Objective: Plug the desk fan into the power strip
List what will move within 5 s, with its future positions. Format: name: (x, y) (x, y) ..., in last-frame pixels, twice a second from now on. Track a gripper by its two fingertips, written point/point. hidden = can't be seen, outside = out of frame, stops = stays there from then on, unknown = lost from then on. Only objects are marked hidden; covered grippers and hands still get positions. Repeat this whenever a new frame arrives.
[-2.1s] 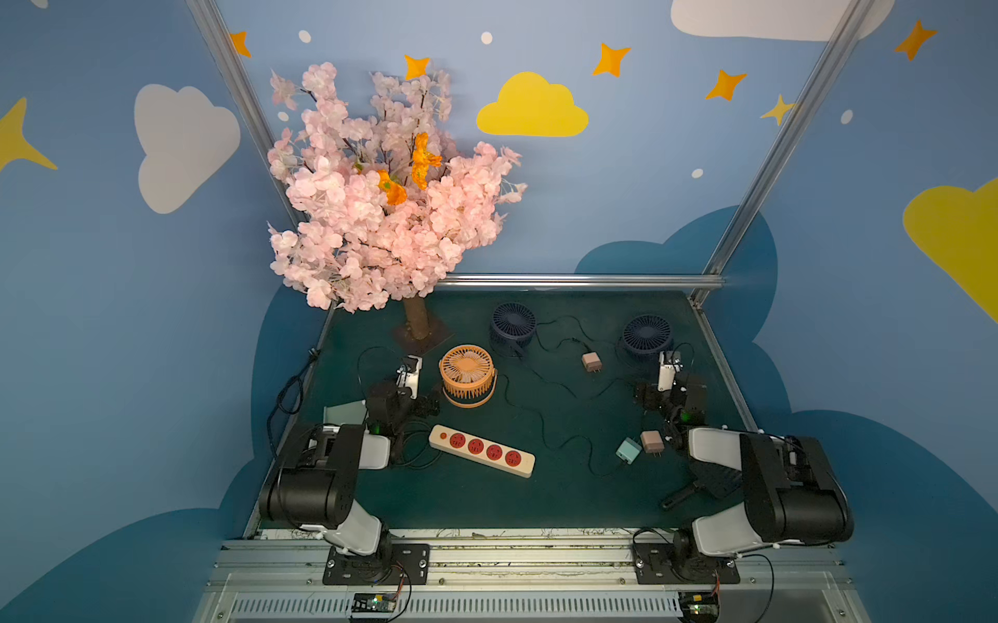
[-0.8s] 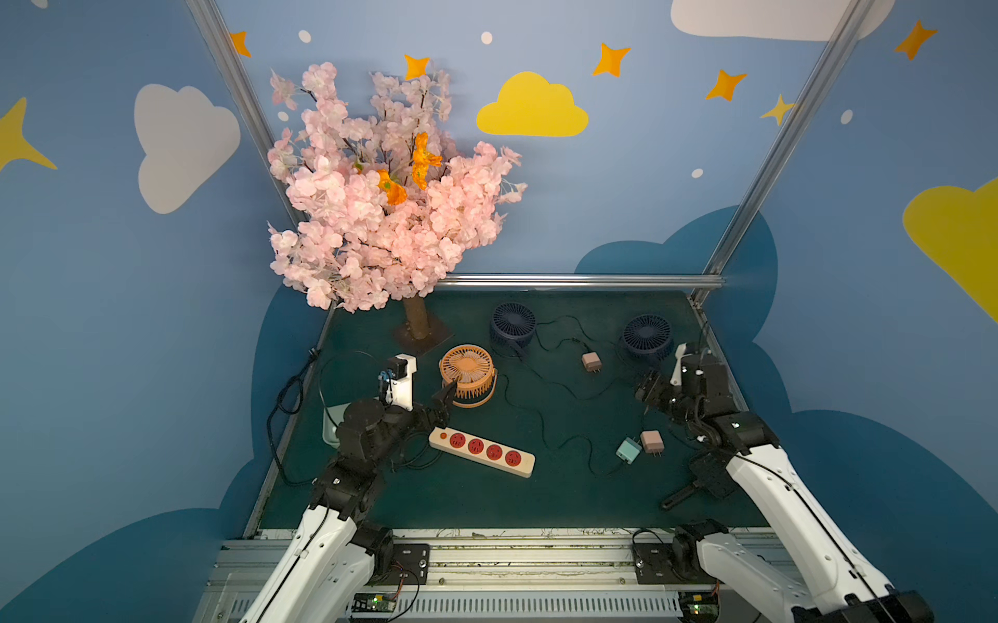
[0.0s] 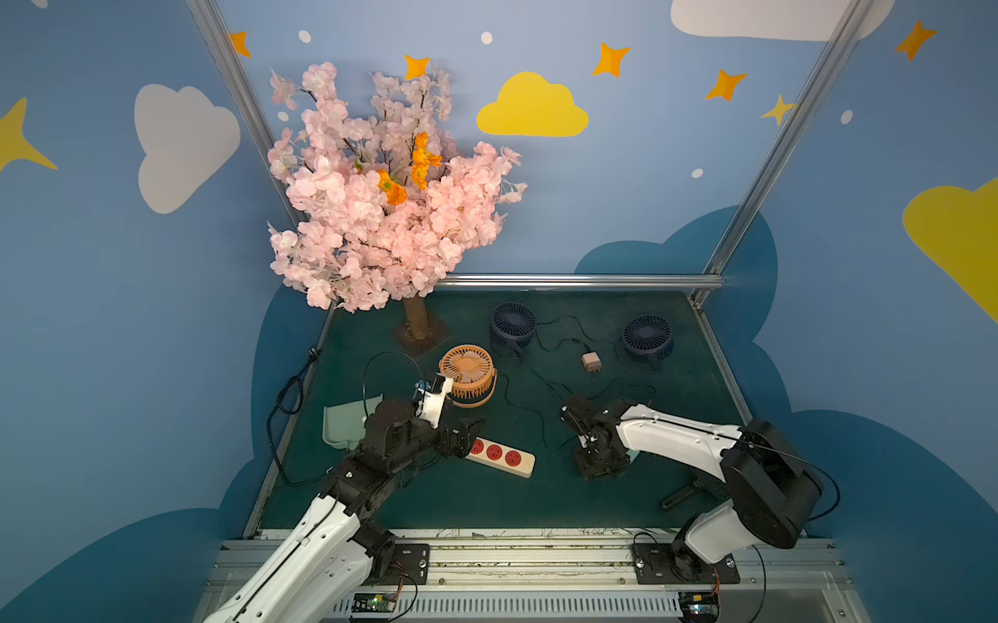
teal plug adapter: (628, 450) (628, 450) (621, 453) (595, 449) (575, 445) (553, 429) (534, 442) (533, 456) (532, 468) stops
left gripper: (483, 421)/(472, 449) (497, 436)/(483, 461) (536, 456)/(526, 477) (572, 456)/(559, 473) (579, 428)/(568, 449) (560, 408)/(551, 423) (547, 411)/(544, 416) (546, 422)/(543, 427) (545, 429)/(541, 433) stops
right gripper: (583, 458)/(588, 475) (585, 453)/(589, 469) (577, 444)/(579, 453) (577, 422)/(580, 430) (575, 416)/(579, 424) (569, 409)/(577, 425) (555, 420)/(554, 449) (540, 437)/(541, 465) (529, 448)/(532, 473) (526, 452)/(529, 475) (524, 455)/(525, 476)

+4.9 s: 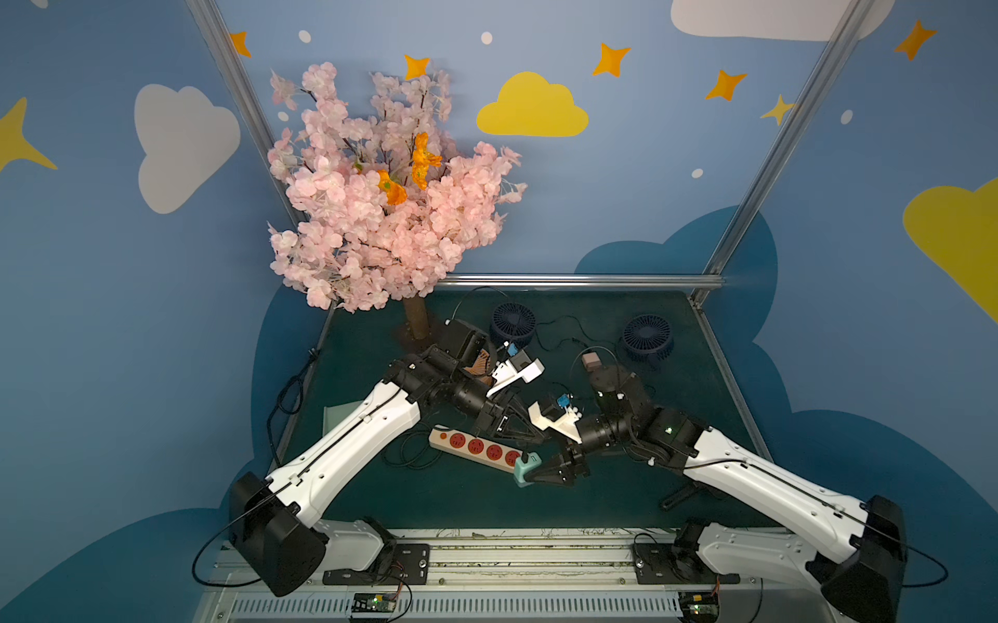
teal plug adapter: (527, 469) (529, 463) (526, 467) (529, 415) (523, 407) (522, 411) (524, 416) (526, 431) (530, 444) stops
left gripper: (544, 435)/(541, 439) (544, 438)/(540, 444) (543, 439)/(529, 452) (518, 421)/(517, 453) (517, 411)/(518, 438) (521, 413)/(522, 433) (525, 419)/(524, 433) (530, 435)/(529, 449) (533, 451)/(529, 463) (533, 455)/(529, 467) (527, 444)/(525, 466)
right gripper: (524, 455)/(526, 477) (526, 456)/(524, 472) (526, 458)/(524, 473) (532, 405)/(530, 419) (527, 397)/(524, 409) (526, 398)/(522, 412) (526, 404)/(524, 418) (529, 419)/(535, 433) (532, 433)/(534, 446) stops

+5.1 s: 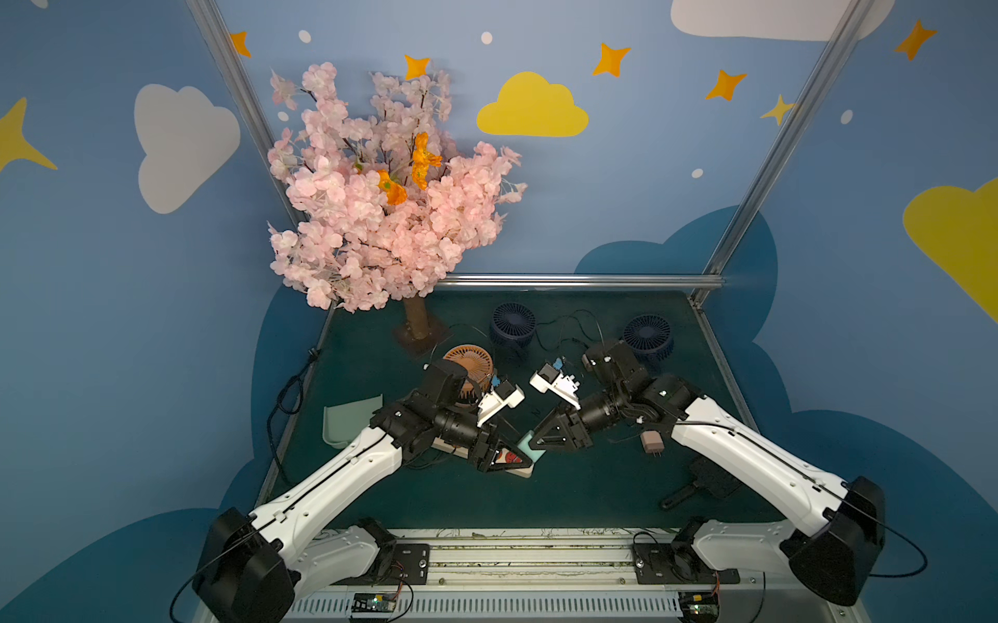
teal plug adapter: (532, 445) (501, 436) hidden hidden hidden hidden hidden hidden hidden hidden hidden
left gripper: (526, 441)/(524, 466) (458, 422)/(454, 445) (445, 425)/(441, 443) stops
right gripper: (530, 435)/(532, 447) (502, 427)/(502, 441) (464, 431)/(466, 443) (452, 431)/(454, 444) stops

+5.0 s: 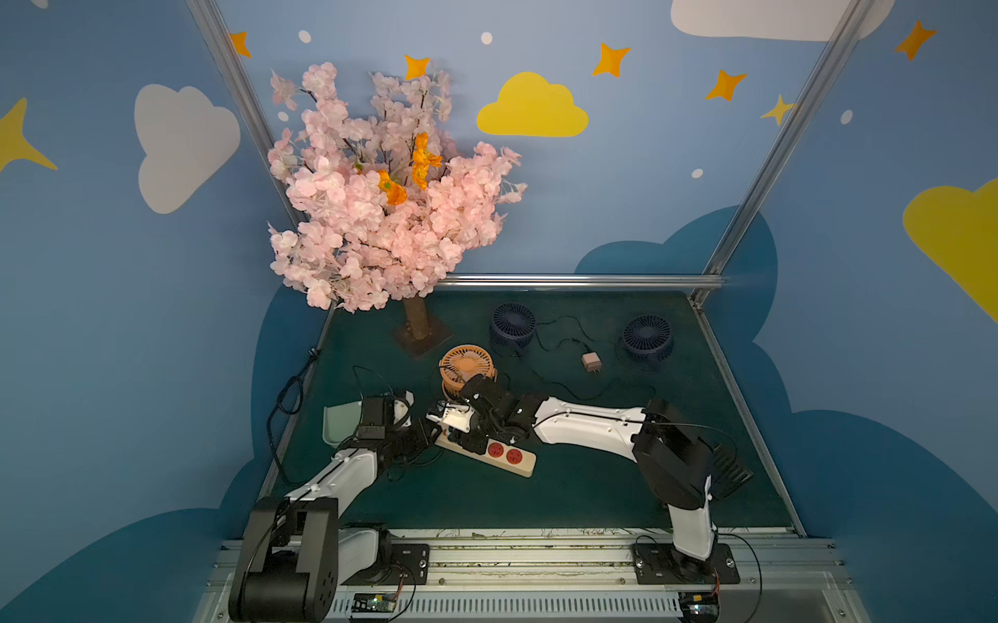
left gripper: (440, 427)/(435, 442) (440, 425)/(435, 442) (441, 422)/(437, 441) (441, 422)/(437, 441) (441, 422)/(437, 441) (441, 422)/(437, 441) (443, 422)/(438, 441) (443, 422)/(438, 441) (443, 417)/(437, 441) (448, 414)/(444, 440) (504, 429)/(492, 454)
right gripper: (451, 430)/(452, 442) (451, 430)/(452, 442) (457, 425)/(455, 438) (457, 424)/(455, 436) (457, 424)/(455, 436) (457, 425)/(455, 438) (457, 425)/(455, 438) (458, 427)/(457, 439) (485, 431)/(480, 456) (573, 410)/(575, 430) (643, 391)/(643, 409)

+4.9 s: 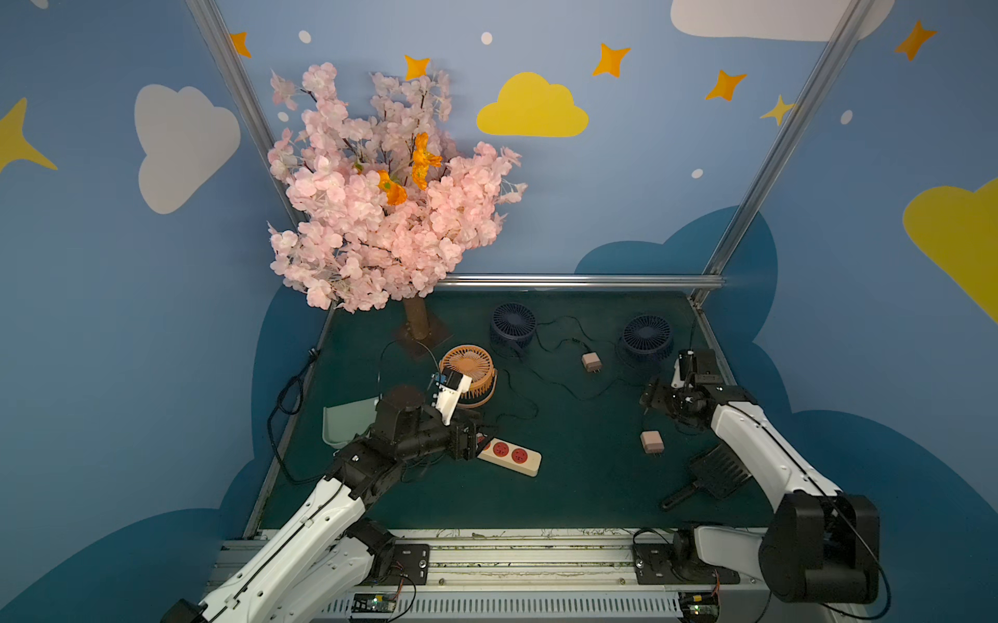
pink plug adapter: (652, 442) (652, 442) (647, 438) (571, 413) (541, 408) (532, 400) (529, 400) (530, 403) (529, 422) (529, 440) (530, 450)
left gripper: (497, 427)/(487, 452) (529, 439)/(513, 461) (527, 438)/(511, 458) (544, 428)/(530, 452) (555, 428)/(535, 453) (541, 416)/(527, 444) (535, 408)/(523, 438) (536, 405)/(527, 423) (535, 428)/(527, 441) (535, 449)/(527, 459) (536, 458)/(528, 469)
right gripper: (646, 386)/(644, 407) (632, 408)/(641, 421) (628, 410)/(635, 416) (582, 394)/(585, 400) (547, 385)/(550, 391) (540, 377)/(544, 383) (538, 377)/(541, 384) (539, 383)/(541, 392) (546, 403)/(543, 420) (547, 423)/(542, 445) (533, 438)/(534, 453)

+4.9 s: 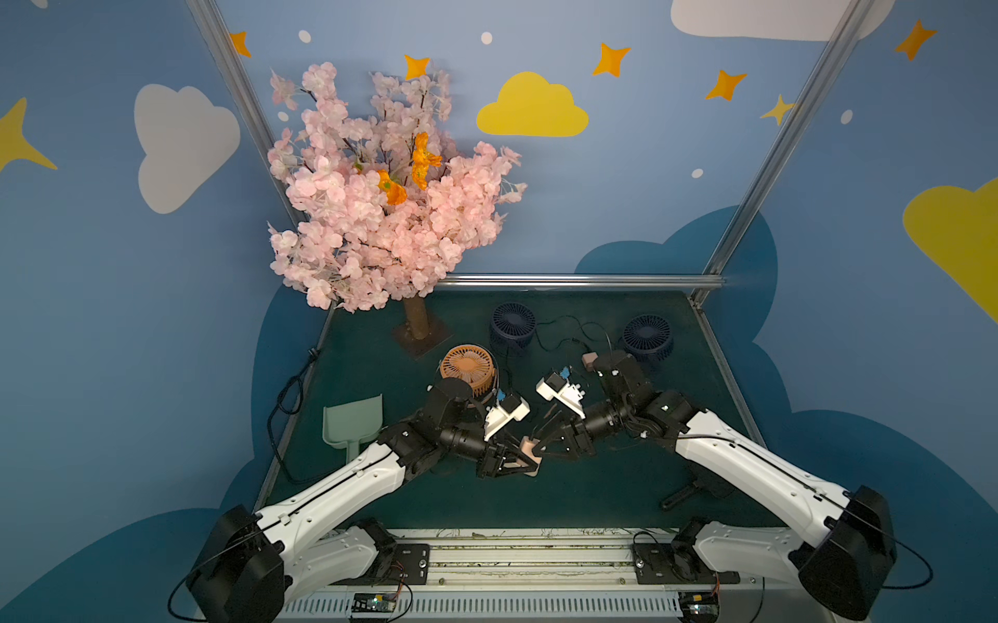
pink plug adapter: (530, 450) (531, 450) (525, 444) (502, 439) (488, 437) hidden hidden hidden hidden hidden hidden
left gripper: (536, 458)/(529, 469) (534, 458)/(528, 471) (487, 435)/(480, 454) (451, 421)/(444, 441) (448, 421)/(442, 440) stops
right gripper: (533, 438)/(535, 453) (532, 438)/(533, 450) (525, 433)/(524, 446) (500, 432)/(498, 445) (485, 431)/(482, 444) stops

